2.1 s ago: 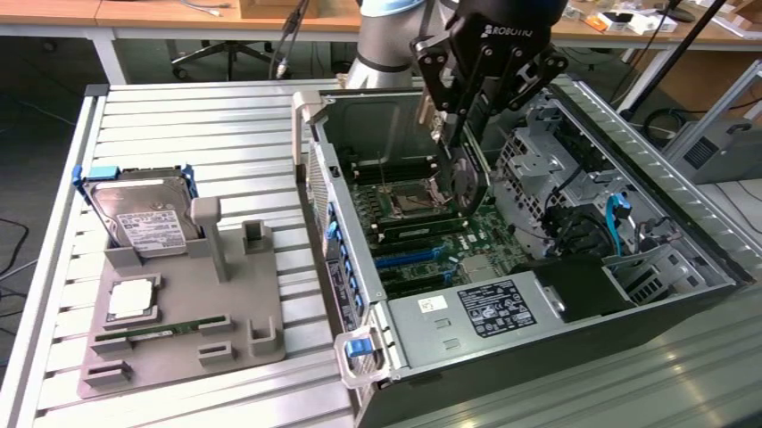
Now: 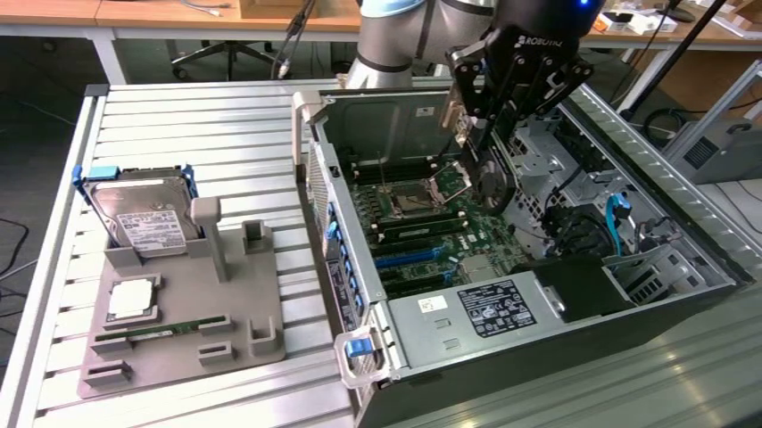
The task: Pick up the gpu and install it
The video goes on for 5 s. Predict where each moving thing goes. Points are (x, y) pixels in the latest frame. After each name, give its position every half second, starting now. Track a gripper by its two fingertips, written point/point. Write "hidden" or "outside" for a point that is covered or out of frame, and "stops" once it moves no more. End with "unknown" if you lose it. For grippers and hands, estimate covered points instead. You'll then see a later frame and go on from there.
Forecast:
graphics card with black fan: (483, 159) (491, 160) (498, 160) (504, 161) (508, 161) (513, 162) (517, 162) (521, 163) (522, 165) stops
gripper: (494, 143)/(479, 143) (502, 144)/(488, 144) (508, 144)/(493, 145) (515, 145)/(501, 146) (520, 146)/(506, 146) (526, 147)/(511, 147) (530, 150)/(516, 150) (532, 153)/(518, 154) (533, 156)/(519, 156) stops

